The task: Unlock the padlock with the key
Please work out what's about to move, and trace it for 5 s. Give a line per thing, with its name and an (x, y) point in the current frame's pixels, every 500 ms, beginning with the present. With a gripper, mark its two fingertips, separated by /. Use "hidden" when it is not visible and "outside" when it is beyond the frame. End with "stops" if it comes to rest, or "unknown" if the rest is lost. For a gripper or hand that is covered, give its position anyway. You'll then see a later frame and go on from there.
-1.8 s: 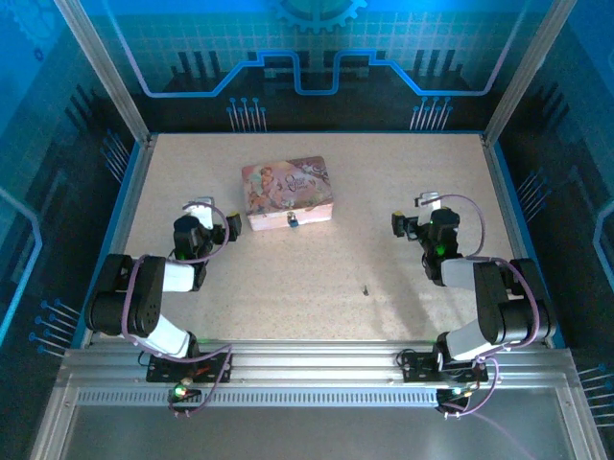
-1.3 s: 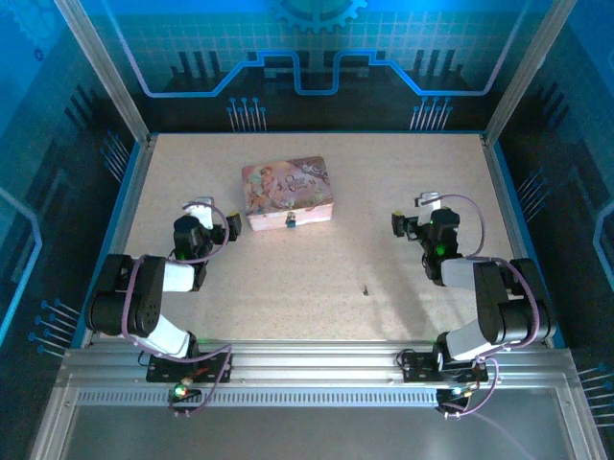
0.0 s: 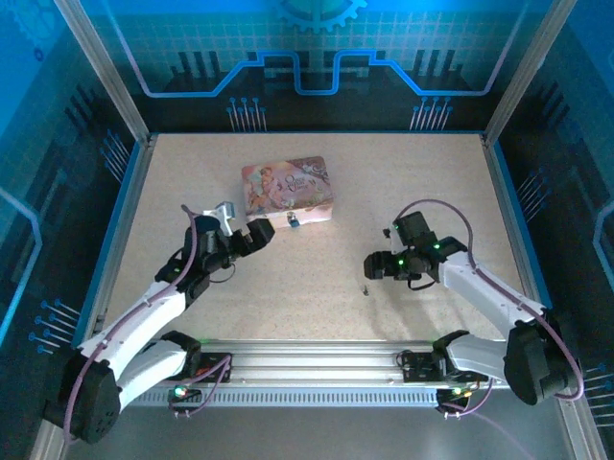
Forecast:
small metal key: (366, 290) hidden hidden hidden hidden hidden hidden (329, 243) hidden hidden hidden
robot's left gripper: (249, 237)/(271, 225) (260, 241)/(282, 229) (260, 241)/(282, 229) (260, 241)/(282, 229) (260, 240)/(281, 229) (266, 240)/(283, 223) (287, 237)/(297, 213) (312, 243)/(319, 217) (327, 249)/(332, 226) (329, 243)/(333, 226) (329, 242)/(331, 229)
robot's right gripper: (369, 270)/(393, 270) (364, 294)/(380, 292) (364, 294)/(374, 292) (364, 295)/(371, 294) (368, 289)/(368, 289) (364, 268)/(364, 268) (351, 247)/(351, 246) (334, 251)/(334, 251) (328, 238)/(328, 238) (326, 240)/(326, 240) (330, 242)/(330, 242)

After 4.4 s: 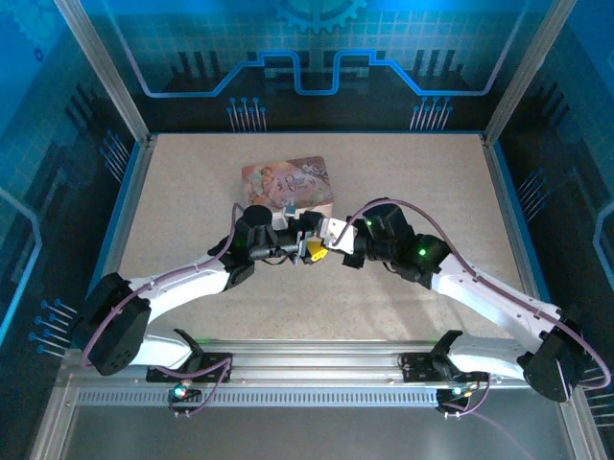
small metal key: hidden hidden hidden (321, 237) hidden hidden hidden (326, 240) (325, 233) (326, 226) (329, 224)
robot's left gripper: (329, 244)/(333, 225) (329, 242)/(331, 228) (328, 243)/(331, 227) (329, 244)/(331, 226) (328, 242)/(330, 226) (328, 242)/(330, 229) (329, 240)/(330, 230) (329, 234)/(329, 234) (329, 233)/(329, 233) (330, 213)/(331, 213) (332, 211)/(332, 211)
robot's right gripper: (326, 240)/(326, 239) (329, 242)/(329, 242) (332, 247)/(332, 247) (327, 242)/(327, 242) (324, 237)/(324, 237) (328, 242)/(328, 241) (329, 242)/(329, 242) (331, 244)/(331, 244) (338, 244)/(347, 228) (337, 232)/(342, 225) (328, 233)/(331, 230)

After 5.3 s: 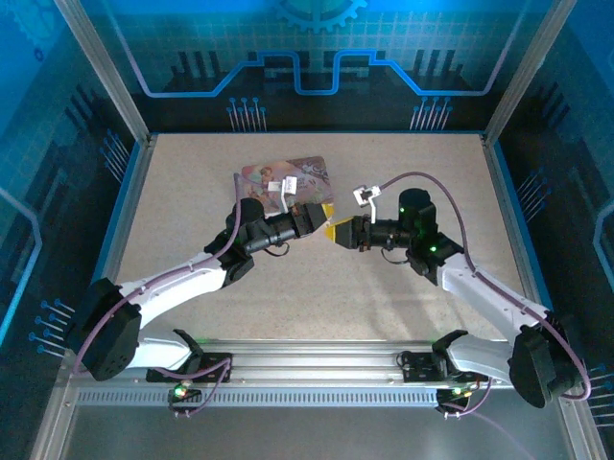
small metal key: (329, 224) (326, 226) (322, 228) (319, 230) hidden hidden hidden (309, 228) (315, 221) stops
robot's left gripper: (332, 210)/(333, 210) (333, 210)/(333, 210) (332, 211)/(334, 210) (305, 214)/(314, 205) (299, 230)/(306, 218) (303, 230)/(306, 224) (305, 229)/(305, 229) (305, 220)/(305, 220) (311, 209)/(311, 209) (315, 207)/(316, 207) (316, 206)/(316, 206)
robot's right gripper: (326, 231)/(329, 229) (326, 229)/(328, 228) (328, 227)/(328, 227) (324, 235)/(324, 235) (321, 233)/(321, 233) (316, 232)/(316, 232) (315, 232)/(315, 232) (324, 244)/(332, 225) (334, 231)/(338, 219) (324, 230)/(325, 223) (320, 224)/(320, 220)

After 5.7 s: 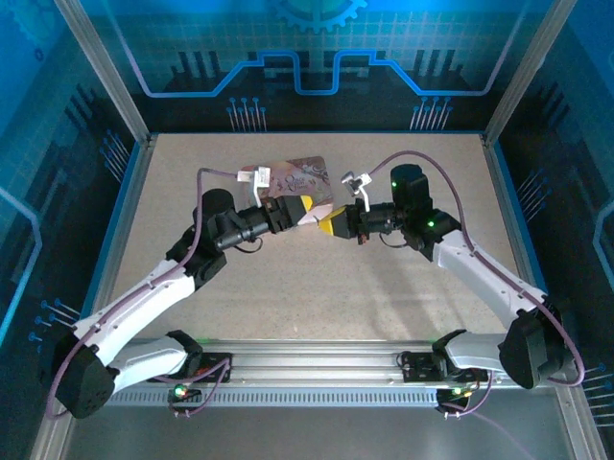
small metal key: (318, 220) (344, 227) (372, 234) (383, 232) (394, 230) (395, 233) (378, 235) (344, 225) (337, 212) stops
pink illustrated tin box: (288, 193) (288, 193) (288, 193) (291, 193) (305, 195) (317, 201) stops
small blue padlock: (292, 221) (293, 221) (290, 221) (293, 222) (296, 224) (307, 231) stops
robot's left gripper: (302, 201)/(311, 200) (298, 195)/(318, 193) (314, 193)/(338, 194) (323, 196)/(346, 199) (333, 208)/(356, 213) (342, 218)/(364, 223) (329, 219)/(352, 225) (280, 240)/(304, 243) (285, 236)/(307, 238) (289, 234)/(310, 236) (294, 236)/(312, 239)
robot's right gripper: (321, 225)/(321, 225) (349, 230)/(349, 230) (378, 238)/(378, 238) (385, 240)/(386, 240) (397, 237)/(397, 237) (398, 239)/(398, 239) (380, 241)/(380, 241) (347, 225)/(348, 225) (336, 215)/(337, 215) stops

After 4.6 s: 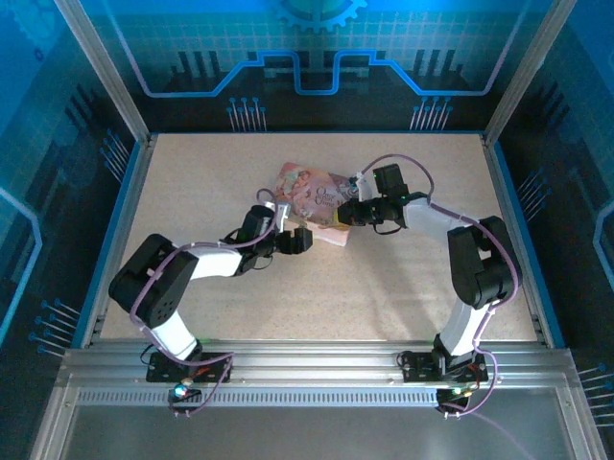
small metal key: (334, 214) (334, 214) (334, 214) (334, 214) (335, 215) (338, 217) (337, 229) (335, 243) (333, 251) (331, 250) (328, 249)
robot's left gripper: (290, 234)/(310, 236) (295, 236)/(312, 238) (301, 234)/(313, 236) (304, 236)/(314, 237) (306, 236)/(312, 237) (307, 236)/(313, 237) (307, 241)/(311, 240) (314, 243)/(318, 241) stops
robot's right gripper: (336, 217)/(336, 217) (336, 218)/(336, 218) (336, 218)/(336, 218) (336, 218)/(336, 218) (336, 218)/(336, 218) (340, 220)/(340, 220) (341, 243)/(341, 243) (334, 264)/(334, 264) (333, 256)/(333, 256) stops

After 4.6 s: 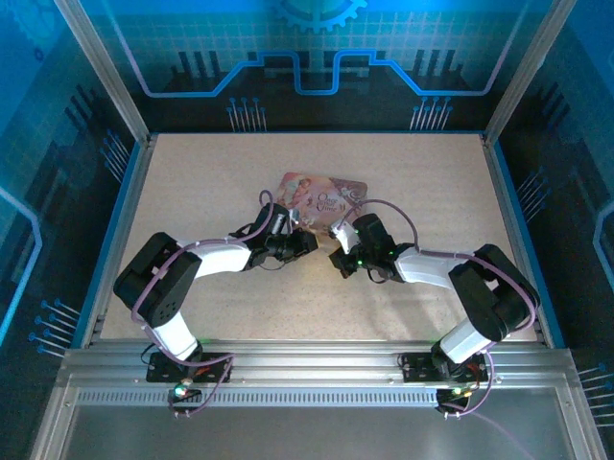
robot's right gripper: (331, 256)/(331, 256) (327, 254)/(328, 254) (334, 250)/(335, 250) (337, 245)/(337, 245) (326, 256)/(326, 256) (324, 254)/(324, 254) (323, 250)/(323, 250) stops

